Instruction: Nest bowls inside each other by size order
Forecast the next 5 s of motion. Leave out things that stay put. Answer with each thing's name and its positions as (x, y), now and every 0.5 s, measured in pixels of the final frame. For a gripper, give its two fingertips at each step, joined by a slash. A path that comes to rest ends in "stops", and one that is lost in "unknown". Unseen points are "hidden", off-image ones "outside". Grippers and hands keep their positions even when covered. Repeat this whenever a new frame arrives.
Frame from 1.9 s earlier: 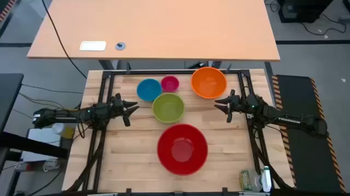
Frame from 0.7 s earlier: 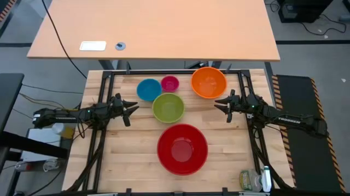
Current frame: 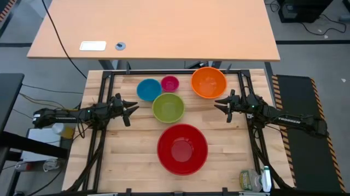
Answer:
orange bowl: (209, 82) (209, 82) (209, 82) (209, 82) (209, 82) (209, 82) (209, 82) (208, 82) (205, 85) (204, 89) (194, 103)
robot's left gripper: (138, 103)/(139, 107) (138, 103)/(139, 106) (136, 98)/(137, 101) (130, 92)/(129, 93) (122, 81)/(121, 82) (124, 85)/(126, 85) (127, 89)/(132, 90) (129, 89)/(135, 90) (131, 91)/(136, 92) (133, 90)/(138, 92) (134, 88)/(139, 90)
robot's right gripper: (214, 105)/(215, 101) (214, 105)/(215, 101) (214, 105)/(215, 101) (225, 86)/(225, 84) (229, 81)/(227, 81) (229, 79)/(232, 80) (225, 86)/(232, 88) (221, 87)/(227, 89) (220, 91)/(222, 92) (219, 89)/(219, 89) (207, 98)/(207, 98)

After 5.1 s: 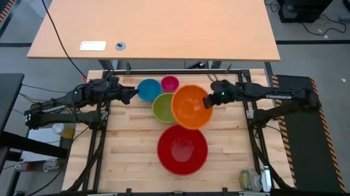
orange bowl: (192, 107) (180, 144) (184, 151) (185, 151) (184, 150) (184, 150) (184, 150) (184, 150) (184, 153) stops
green bowl: (168, 108) (168, 108) (168, 108) (168, 108) (169, 108) (170, 107) (171, 107) (175, 107) (174, 110) (176, 120) (181, 152)
robot's left gripper: (135, 88)/(139, 90) (136, 88)/(140, 91) (138, 92)/(141, 95) (139, 96)/(141, 100) (139, 96)/(141, 100) (139, 96)/(141, 99) (139, 96)/(141, 99) (141, 97)/(143, 100) (140, 96)/(143, 100) (140, 94)/(143, 98) (139, 93)/(142, 97)
robot's right gripper: (204, 101)/(204, 101) (189, 127)/(189, 127) (191, 137)/(193, 135) (188, 129)/(192, 124) (183, 106)/(188, 104) (180, 101)/(186, 98) (183, 105)/(188, 103) (188, 103)/(188, 103) (184, 102)/(185, 102) (184, 108)/(184, 108) (185, 135)/(185, 134)

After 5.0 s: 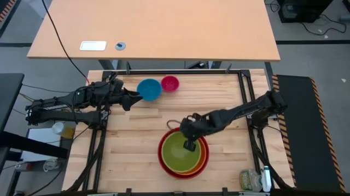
blue bowl: (149, 90) (149, 90) (149, 90) (149, 90) (149, 90) (149, 91) (152, 100) (170, 124) (181, 145) (183, 153) (182, 153)
robot's left gripper: (139, 93)/(142, 97) (139, 91)/(142, 97) (139, 92)/(143, 97) (136, 99)/(141, 97) (137, 95)/(143, 93) (141, 96)/(142, 96) (146, 94)/(146, 94) (165, 112)/(165, 112) (177, 136)/(178, 136) (179, 140)/(180, 141) (178, 131)/(181, 139)
robot's right gripper: (185, 135)/(185, 134) (188, 141)/(189, 138) (190, 123)/(195, 116) (201, 111)/(205, 105) (198, 109)/(201, 103) (196, 109)/(200, 103) (197, 109)/(201, 103) (206, 100)/(210, 96) (209, 100)/(213, 97) stops

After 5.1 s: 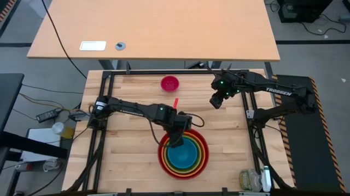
small pink bowl: (170, 84) hidden (170, 84) (170, 84) (170, 84) (168, 85) (174, 91) (180, 120) (183, 138) (183, 147) (182, 155)
robot's left gripper: (175, 125)/(177, 134) (174, 93)/(176, 99) (160, 83)/(163, 85) (155, 84)/(161, 84) (159, 84)/(165, 84) (161, 84)/(162, 84) (168, 87)/(168, 87) (175, 115)/(175, 116) (177, 134)/(177, 134) (179, 140)/(181, 142) (181, 138)/(184, 143)
robot's right gripper: (211, 101)/(214, 96) (210, 99)/(214, 95) (209, 95)/(213, 91) (208, 94)/(212, 91) (206, 93)/(211, 90) (205, 93)/(209, 90) (205, 95)/(209, 92) (200, 91)/(203, 88) (197, 92)/(200, 89) (197, 97)/(200, 93) (199, 97)/(201, 93)

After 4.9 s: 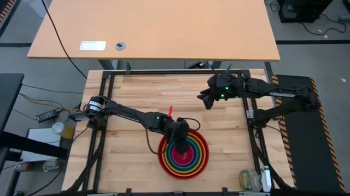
robot's left gripper: (182, 138)/(185, 143) (174, 122)/(176, 127) (155, 101)/(157, 105) (140, 86)/(141, 88) (133, 88)/(133, 89) (131, 91)/(131, 91) (132, 92)/(132, 92) (136, 100)/(136, 100) stops
robot's right gripper: (197, 97)/(200, 94) (205, 96)/(208, 91) (211, 97)/(213, 92) (222, 90)/(224, 87) (225, 94)/(226, 91) (233, 94)/(234, 92) (234, 93)/(234, 91) (234, 94)/(234, 92) (221, 99)/(222, 98) (220, 101)/(220, 99) (218, 104)/(219, 100)

